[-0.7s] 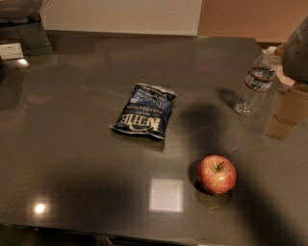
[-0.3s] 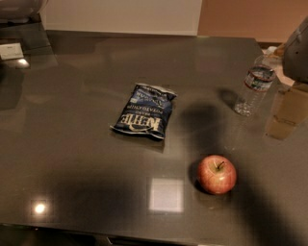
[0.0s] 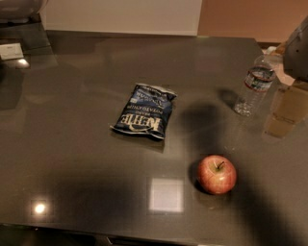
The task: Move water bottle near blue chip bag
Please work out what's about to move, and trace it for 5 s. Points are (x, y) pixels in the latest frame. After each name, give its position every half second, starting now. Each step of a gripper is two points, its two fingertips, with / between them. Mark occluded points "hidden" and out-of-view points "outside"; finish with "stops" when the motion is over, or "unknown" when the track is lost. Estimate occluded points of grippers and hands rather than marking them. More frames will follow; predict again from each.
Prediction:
clear plastic water bottle: (256, 84) (256, 84) (256, 84) (256, 84) (256, 84) (256, 84) (257, 84) (257, 83) (246, 82) (228, 82) (208, 80)
robot gripper: (271, 137)/(267, 59) (271, 124)/(284, 50) (269, 111)/(297, 45) (266, 100)/(300, 46) (260, 94)/(286, 53) (254, 88)/(271, 60) (247, 82)/(250, 71) (247, 79)/(251, 71) (237, 78)/(242, 71) (220, 78)/(224, 70) (200, 76)/(204, 69)

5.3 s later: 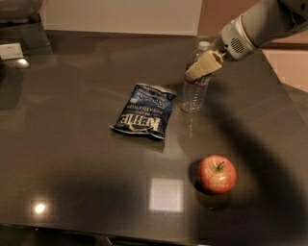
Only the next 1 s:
clear plastic water bottle: (196, 79) (190, 80) (188, 81)
robot gripper: (188, 76)/(192, 69) (181, 78)/(185, 70) (179, 78)/(183, 71)

